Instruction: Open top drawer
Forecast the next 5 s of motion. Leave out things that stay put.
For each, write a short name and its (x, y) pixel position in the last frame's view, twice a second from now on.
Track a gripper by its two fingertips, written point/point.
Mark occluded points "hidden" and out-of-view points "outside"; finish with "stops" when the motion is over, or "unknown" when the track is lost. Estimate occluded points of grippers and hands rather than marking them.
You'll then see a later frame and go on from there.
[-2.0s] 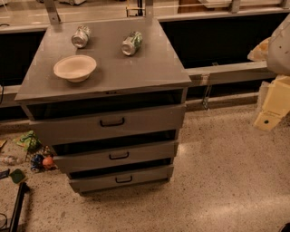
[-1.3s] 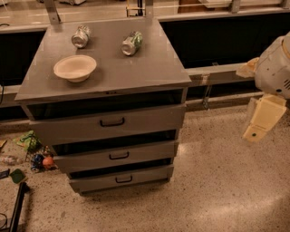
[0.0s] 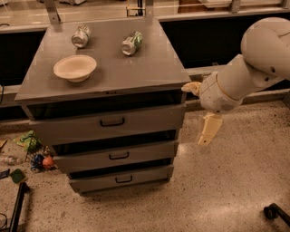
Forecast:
gray drawer with black handle: (110, 113) (110, 113) (110, 113) (110, 113) (110, 113) (110, 113) (110, 113) (110, 117) (111, 121) (111, 122) (111, 127)
robot gripper: (182, 88)/(202, 144) (175, 95)/(189, 148) (163, 101)/(173, 152) (156, 100)/(167, 148) (150, 98)/(163, 144) (147, 101)/(159, 141) (145, 105)/(153, 135) (146, 111)/(150, 127) (147, 118)/(150, 126) (147, 119)/(151, 127) (149, 126)/(152, 134)

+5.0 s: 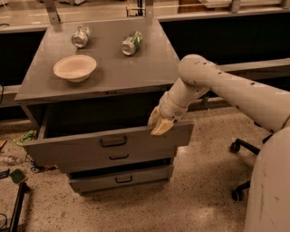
gray drawer with black handle: (111, 127) (111, 126) (111, 126) (111, 132) (111, 140) (111, 137) (111, 136) (111, 136) (111, 136) (112, 138) (112, 142)
robot gripper: (149, 126)/(152, 134) (145, 120)/(159, 152) (140, 124)/(157, 161) (139, 134)/(148, 152) (143, 148)/(148, 157) (143, 132)/(150, 145) (145, 101)/(159, 132) (146, 115)/(152, 124) (146, 126)/(148, 129) (146, 136)/(148, 139) (149, 146)/(152, 148)

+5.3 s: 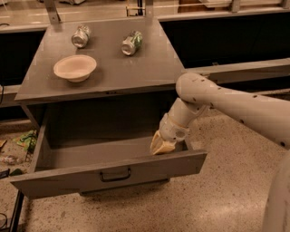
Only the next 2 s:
robot gripper: (151, 152)/(154, 154) (149, 144)/(152, 146) (146, 135)/(149, 138) (151, 119)/(153, 122) (159, 95)/(160, 99)

